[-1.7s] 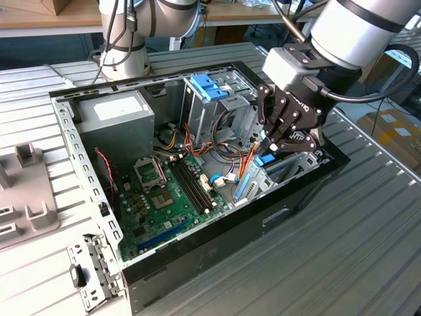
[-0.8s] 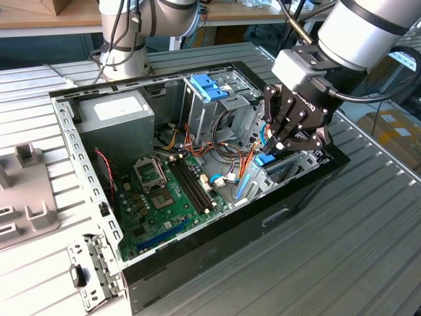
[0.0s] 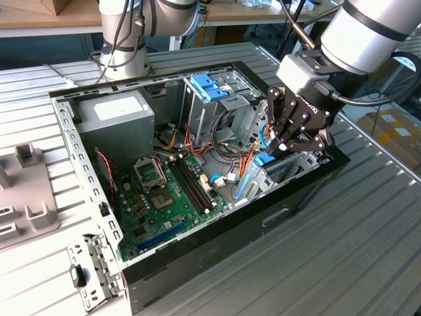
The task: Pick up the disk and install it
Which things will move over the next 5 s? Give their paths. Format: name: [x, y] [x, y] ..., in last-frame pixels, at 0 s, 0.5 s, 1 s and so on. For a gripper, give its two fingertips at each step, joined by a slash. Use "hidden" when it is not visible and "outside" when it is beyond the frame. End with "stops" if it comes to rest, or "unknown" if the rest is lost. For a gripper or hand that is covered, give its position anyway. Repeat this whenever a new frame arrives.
gripper: [274, 151]/[274, 151] [275, 152]/[275, 153] [275, 154]/[275, 154] [274, 155]/[275, 155] [278, 154]/[278, 154] [280, 153]/[280, 153] [282, 152]/[282, 152] stops

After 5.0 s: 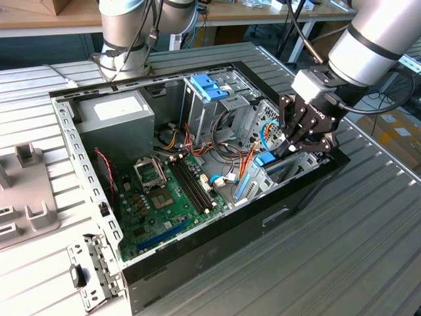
gripper: [284, 152]/[284, 152] [285, 150]/[285, 150] [287, 148]/[287, 148] [288, 146]/[288, 146] [290, 145]/[290, 145] [292, 143]/[293, 144] [296, 142]/[296, 142] [298, 140]/[299, 140] [301, 138]/[302, 138] [310, 131]/[311, 131] [310, 131]/[311, 131]

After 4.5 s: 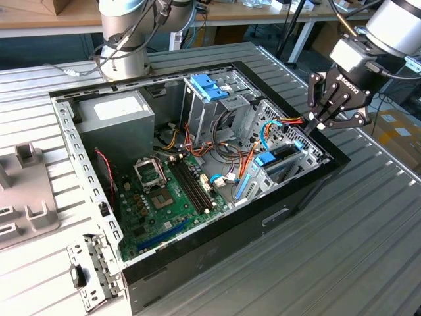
gripper: [310, 131]/[311, 131] [310, 131]/[311, 131] [310, 131]/[311, 131] [312, 130]/[313, 131] [317, 129]/[317, 129] stops

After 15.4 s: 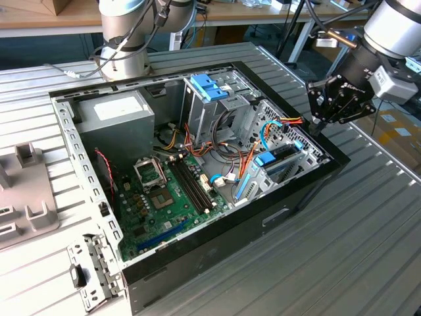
gripper: [314, 129]/[315, 130] [314, 129]/[315, 130] [311, 129]/[318, 130] [307, 127]/[322, 131] [305, 127]/[320, 131] [301, 123]/[316, 126] [301, 120]/[316, 124] stops

